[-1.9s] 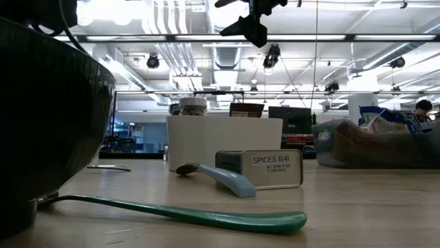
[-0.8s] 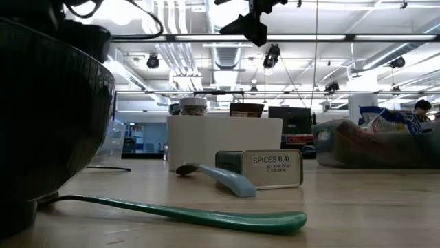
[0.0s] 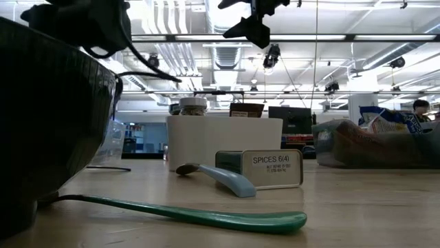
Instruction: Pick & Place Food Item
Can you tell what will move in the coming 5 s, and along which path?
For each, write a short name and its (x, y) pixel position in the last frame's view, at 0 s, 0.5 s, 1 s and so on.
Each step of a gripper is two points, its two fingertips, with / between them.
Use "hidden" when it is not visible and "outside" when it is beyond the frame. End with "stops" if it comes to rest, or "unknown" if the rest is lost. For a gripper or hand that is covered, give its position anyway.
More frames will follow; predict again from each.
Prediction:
dark-handled metal spoon: (93, 167) (93, 167) (97, 149) hidden (134, 37) (136, 30) (142, 14) (142, 14) (132, 35) (119, 54) (103, 66)
robot's left gripper: (54, 168)/(41, 171) (48, 175)/(44, 176) (37, 170)/(36, 170) (72, 115)/(72, 115) (142, 48)/(142, 48) (153, 28)/(153, 28) (154, 14)/(154, 14) (152, 15)/(152, 15) (139, 43)/(139, 43) (121, 63)/(121, 63) (86, 83)/(86, 83)
robot's right gripper: (220, 8)/(224, 34) (220, 8)/(225, 35) (222, 4)/(226, 32) outside/(227, 29) outside/(221, 14) stops

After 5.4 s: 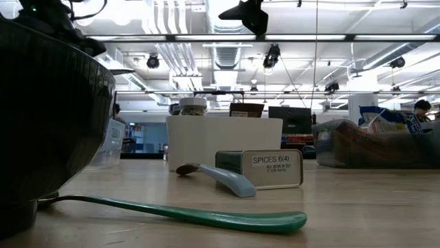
dark-handled metal spoon: (102, 76) (98, 97) (100, 107) (90, 118) (88, 120) (87, 123) (90, 124) (88, 126) (86, 129) (84, 132) (101, 133)
clear plastic bin: (82, 143) (82, 143) (82, 143) (79, 143) (78, 143) (77, 143) (77, 143) (77, 143) (77, 143) (77, 143) (91, 142)
robot's left gripper: (86, 90)/(86, 90) (72, 109)/(72, 109) (85, 128)/(85, 128) (64, 125)/(64, 125) (60, 130)/(60, 130) (59, 138)/(59, 138) (67, 136)/(67, 136) (62, 136)/(62, 136) (63, 134)/(63, 134) (55, 144)/(55, 144) (74, 147)/(74, 147)

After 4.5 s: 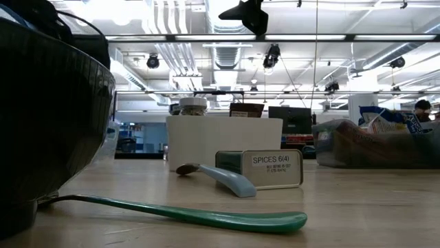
dark-handled metal spoon: (84, 132) (101, 133) (92, 137) (87, 139) (88, 141) stops
clear plastic bin: (77, 143) (91, 142) (84, 142) stops
robot's left gripper: (55, 144)/(55, 144) (74, 147)/(74, 147) (64, 148)/(64, 148) (51, 150)/(51, 150) (59, 147)/(60, 148) (54, 143)/(66, 150) (56, 134)/(74, 142) (87, 112)/(113, 109) (123, 93)/(135, 74) (123, 87)/(118, 67) (118, 94)/(112, 72)

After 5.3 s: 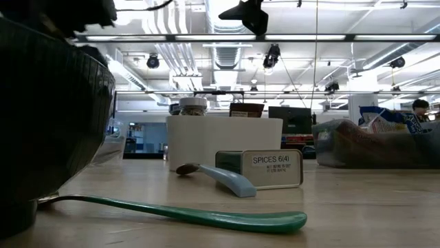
robot's left gripper: (64, 81)/(25, 45) outside outside (18, 135)/outside outside outside outside outside outside outside outside

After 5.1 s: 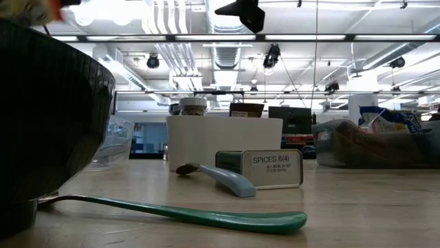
robot's right gripper: outside/(216, 11) outside outside outside outside outside outside outside outside outside outside

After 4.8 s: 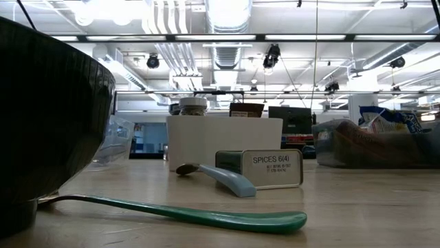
red Maruchan ramen packet: hidden hidden hidden (300, 71) (309, 113) (315, 138) (315, 138) (315, 138) (317, 139) (324, 140) (328, 140)
robot's right gripper: outside outside (270, 12)/(270, 12) (291, 31)/(291, 31) (304, 29)/(304, 29) (303, 39)/(303, 40) (298, 62)/(278, 69) (301, 94)/(279, 105) (315, 112)/(294, 126) (322, 119)/(308, 129) (322, 117)/(319, 120)

